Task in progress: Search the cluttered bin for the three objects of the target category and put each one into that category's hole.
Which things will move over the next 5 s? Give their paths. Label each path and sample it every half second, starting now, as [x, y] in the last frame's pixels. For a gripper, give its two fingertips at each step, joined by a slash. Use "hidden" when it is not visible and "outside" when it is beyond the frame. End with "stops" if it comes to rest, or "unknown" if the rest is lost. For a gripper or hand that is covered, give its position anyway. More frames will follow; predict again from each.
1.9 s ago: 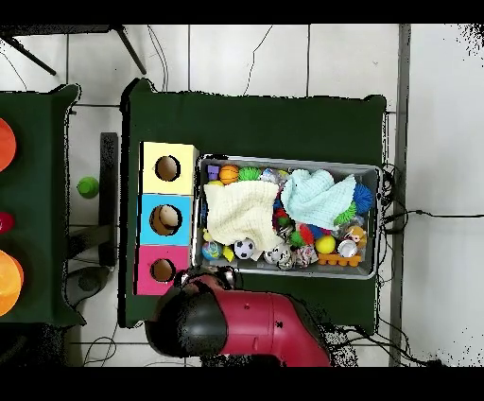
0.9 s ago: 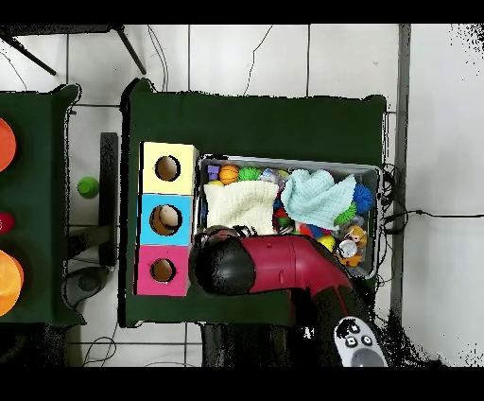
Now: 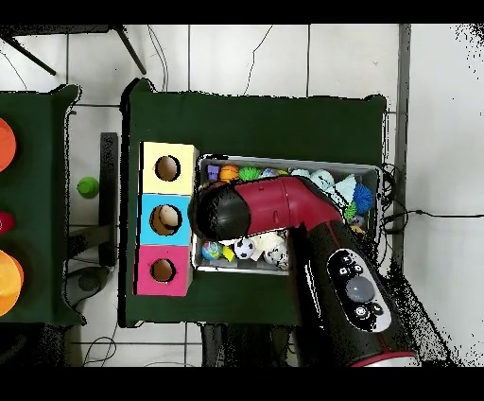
gripper: [215, 193]/[230, 187] [223, 189]/[239, 183] [238, 191]/[253, 185] [246, 205]/[261, 198] [250, 213]/[265, 207] [265, 220]/[280, 214] [264, 231]/[278, 225] [260, 234]/[273, 229] [257, 233]/[270, 227] [256, 231]/[268, 224] [253, 229]/[264, 222]

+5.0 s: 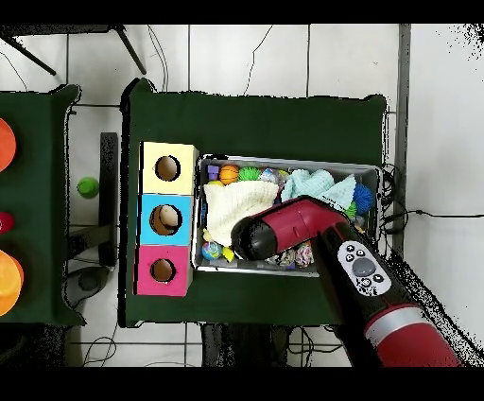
cream knitted cloth: [242, 212] [242, 212] [242, 212] [242, 212] [243, 211] [246, 208] [264, 207] [283, 209] [293, 210] stops
small soccer ball: [244, 248] [245, 250] [245, 250] [245, 250] [246, 250] [249, 253] [256, 254] [260, 252] stops
gripper: [253, 229]/[264, 222] [253, 225]/[265, 218] [254, 225]/[266, 217] [260, 221]/[260, 221] [260, 221]/[260, 221] [271, 215]/[271, 215] [302, 214]/[302, 214] [319, 217]/[319, 217] [328, 221]/[328, 221] stops

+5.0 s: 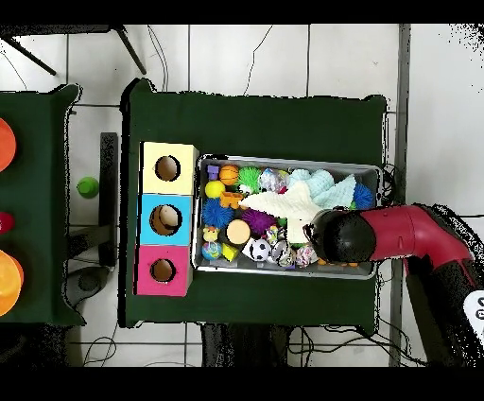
cream knitted cloth: [292, 210] [294, 213] [297, 217] stops
gripper: [325, 221]/[325, 221] [326, 235]/[326, 235] [328, 240]/[328, 240] [328, 238]/[328, 238] [322, 247]/[332, 235] [321, 247]/[331, 236] [313, 238]/[325, 228] [297, 218]/[309, 208] [278, 188]/[290, 178] [259, 182]/[271, 171] [255, 189]/[267, 178]

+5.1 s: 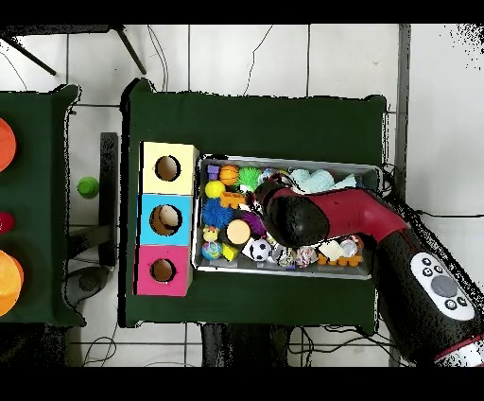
gripper: [256, 190]/[267, 179] [260, 187]/[271, 176] [266, 181]/[276, 170] [271, 183]/[281, 172] [271, 184]/[281, 173] [271, 182]/[281, 171] [271, 181]/[281, 170] [272, 181]/[279, 173] [274, 180]/[278, 175] [275, 180]/[279, 175] [296, 187]/[296, 187]

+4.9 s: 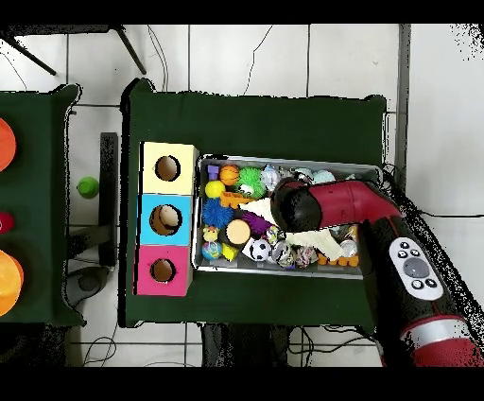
gripper: [290, 184]/[290, 184] [315, 196]/[315, 196] [306, 196]/[306, 196] [288, 196]/[288, 196] [285, 192]/[285, 192] [277, 186]/[277, 186] [255, 195]/[265, 185] [255, 197]/[264, 186] [263, 200]/[271, 189] [269, 203]/[277, 192] [267, 203]/[275, 192]

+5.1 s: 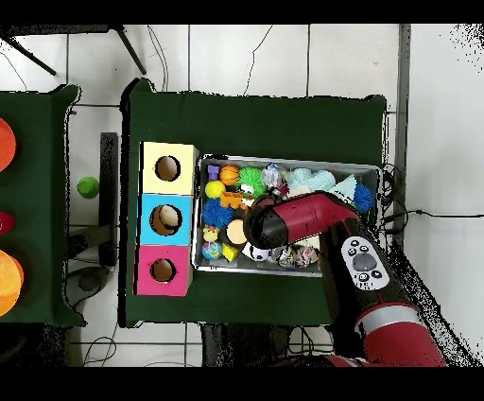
gripper: [267, 203]/[275, 192] [270, 202]/[279, 191] [274, 197]/[282, 186] [277, 194]/[286, 182] [277, 195]/[286, 184] [277, 196]/[286, 185] [276, 195]/[285, 185] [277, 196]/[286, 186] [276, 197]/[286, 186] [274, 192]/[283, 182] [266, 183]/[276, 172]

